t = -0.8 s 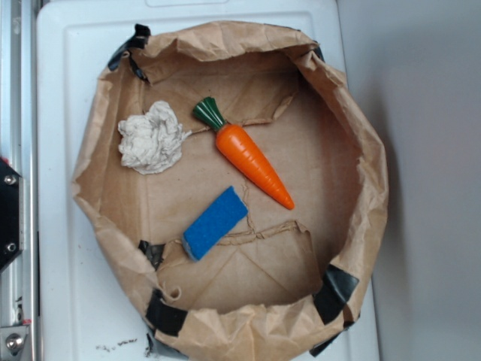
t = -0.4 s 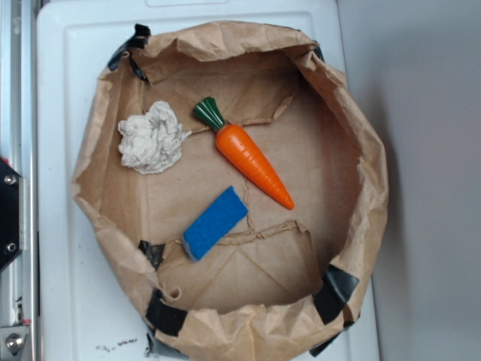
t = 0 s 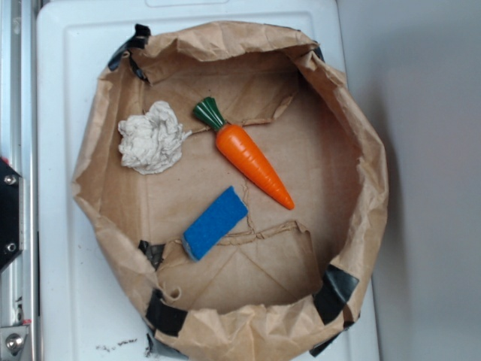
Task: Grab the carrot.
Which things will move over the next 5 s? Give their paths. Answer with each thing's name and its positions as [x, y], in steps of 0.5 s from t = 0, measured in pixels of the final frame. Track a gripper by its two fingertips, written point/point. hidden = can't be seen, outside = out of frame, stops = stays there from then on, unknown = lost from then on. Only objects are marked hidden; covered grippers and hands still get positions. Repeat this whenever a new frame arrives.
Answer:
orange toy carrot: [243, 153] [243, 153] [243, 153] [243, 153] [243, 153] [243, 153] [243, 153] [243, 153] [250, 148] [253, 143] [233, 149]
robot's right gripper: outside outside outside [66, 106]/[96, 216] [217, 147]/[205, 249] [220, 187]/[174, 274] [233, 177]/[189, 256] [253, 141]/[206, 200] [262, 130]/[224, 179] [272, 148]/[245, 183] [273, 153]/[246, 188]

